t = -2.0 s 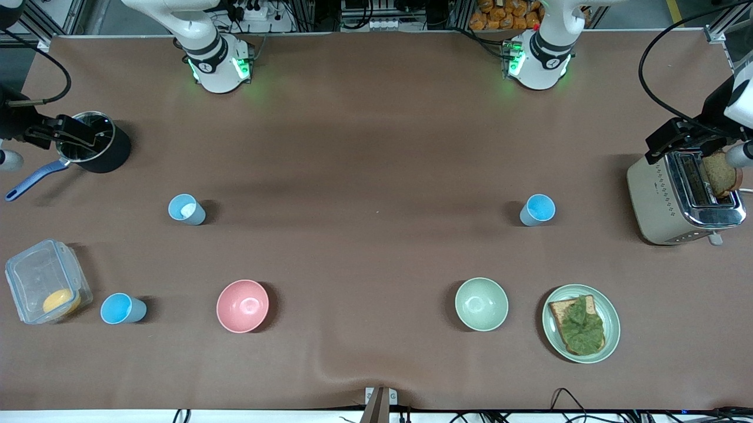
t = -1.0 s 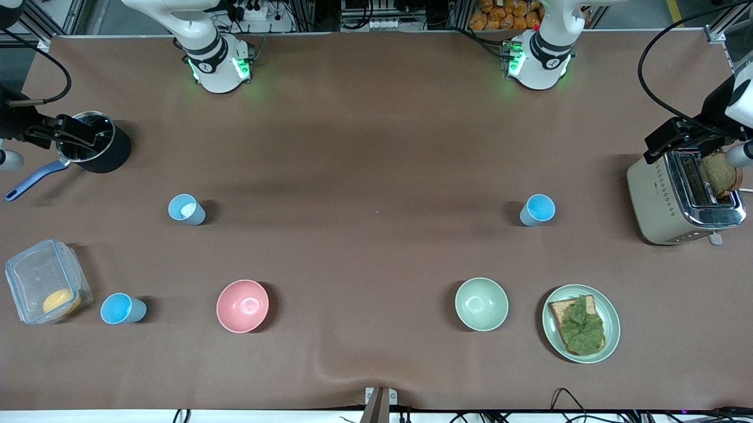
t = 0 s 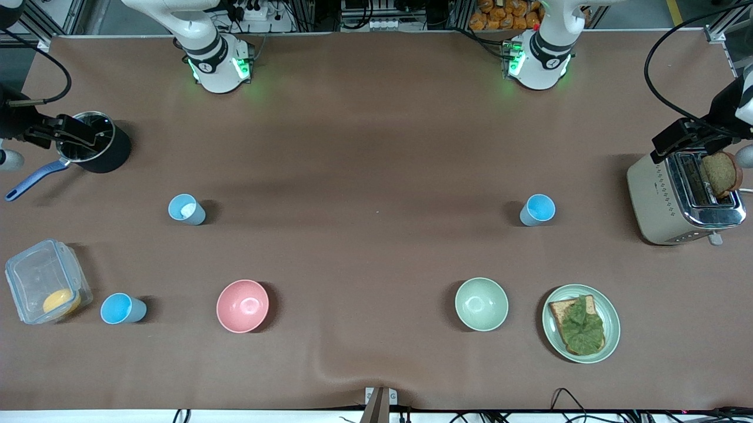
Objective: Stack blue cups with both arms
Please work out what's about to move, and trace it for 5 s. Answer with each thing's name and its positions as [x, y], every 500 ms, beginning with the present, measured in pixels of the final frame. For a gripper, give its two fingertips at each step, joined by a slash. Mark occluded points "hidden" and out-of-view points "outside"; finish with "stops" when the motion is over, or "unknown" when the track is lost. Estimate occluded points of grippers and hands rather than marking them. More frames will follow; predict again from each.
robot's right gripper: [52, 144]/[99, 147] [52, 144]/[99, 147] [52, 144]/[99, 147] [54, 146]/[100, 148] [76, 163]/[119, 164] [116, 201]/[152, 200] [132, 204]/[164, 201] [144, 200]/[174, 196] [153, 202]/[182, 199] [161, 203]/[180, 201] [176, 207]/[177, 206]

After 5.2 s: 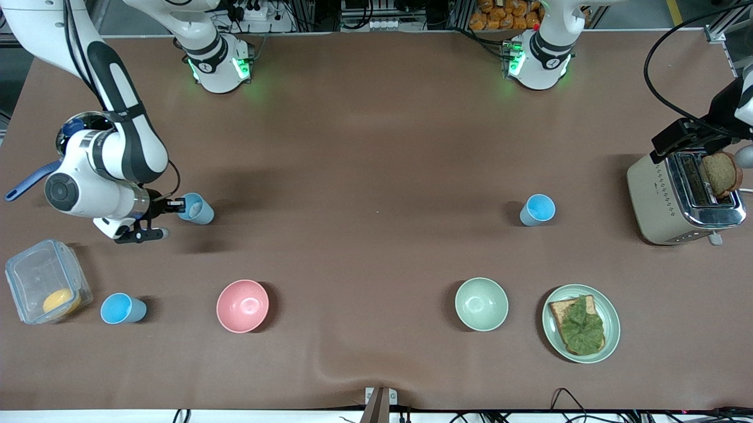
pale blue cup: [195, 209] [249, 210] [345, 204] [394, 202] [413, 198] [420, 199] stops
robot's left gripper: [656, 159]/[705, 151] [656, 159]/[705, 151] [656, 159]/[705, 151] [656, 159]/[705, 151] [655, 159]/[705, 151] [641, 158]/[691, 151] [632, 157]/[682, 151] [630, 156]/[680, 151] [633, 164]/[682, 159] [596, 189]/[638, 184] [562, 201]/[600, 199]
robot's right gripper: [180, 209]/[181, 208] [235, 210]/[235, 210] [337, 202]/[337, 203] [383, 198]/[383, 198] [405, 194]/[405, 195] [407, 194]/[411, 194] [401, 190]/[427, 192] [380, 196]/[412, 201] [299, 193]/[334, 199] [225, 193]/[262, 199] [181, 191]/[221, 197]

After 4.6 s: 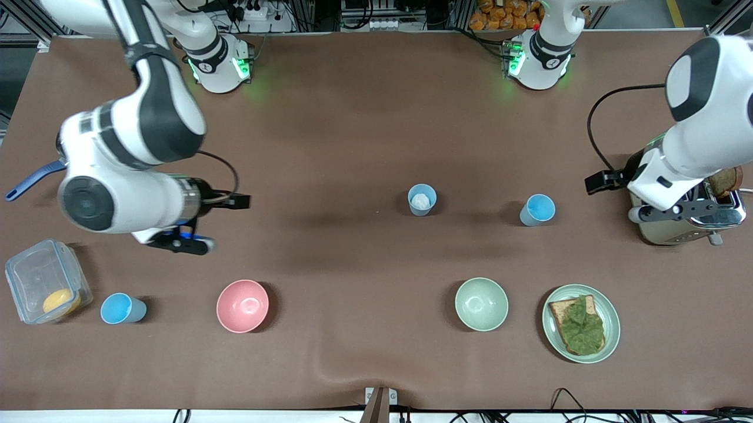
bright blue cup: [538, 210] [538, 210] [538, 210] [538, 210] [538, 211] [541, 214] [524, 213] [477, 204] [430, 194] [423, 195] [424, 195]
robot's left gripper: [591, 191]/[632, 187] [553, 202]/[590, 200] [530, 205]/[562, 204] [513, 209]/[545, 210] [519, 209]/[534, 209] [531, 211]/[532, 211] [509, 206]/[511, 206] [433, 182]/[435, 182] [409, 183]/[410, 183] [410, 185]/[411, 185] [410, 186]/[418, 186]
robot's right gripper: [208, 193]/[245, 198] [173, 188]/[213, 194] [93, 171]/[136, 176] [40, 152]/[87, 153] [23, 145]/[72, 147] [25, 147]/[74, 148] stops

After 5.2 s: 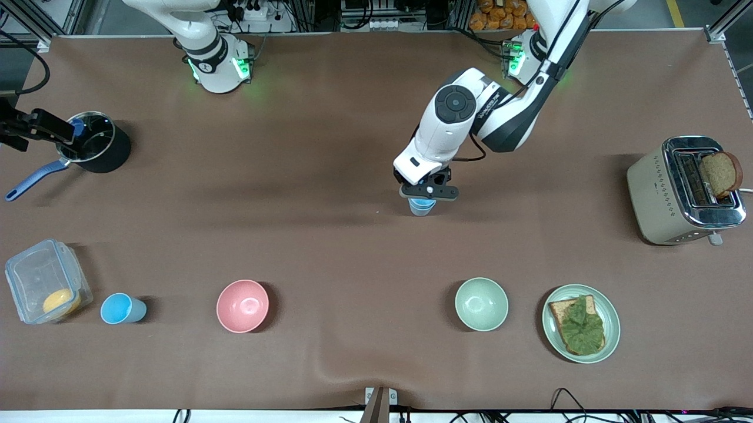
robot's left gripper: [408, 186]/[421, 187] [438, 207]/[470, 205] [543, 204]/[583, 198] [628, 162]/[675, 156] [656, 158]/[703, 148] [654, 159]/[700, 149] [654, 159]/[700, 149] [651, 158]/[697, 149] [644, 149]/[693, 147] [620, 147]/[669, 145] [620, 148]/[668, 144]

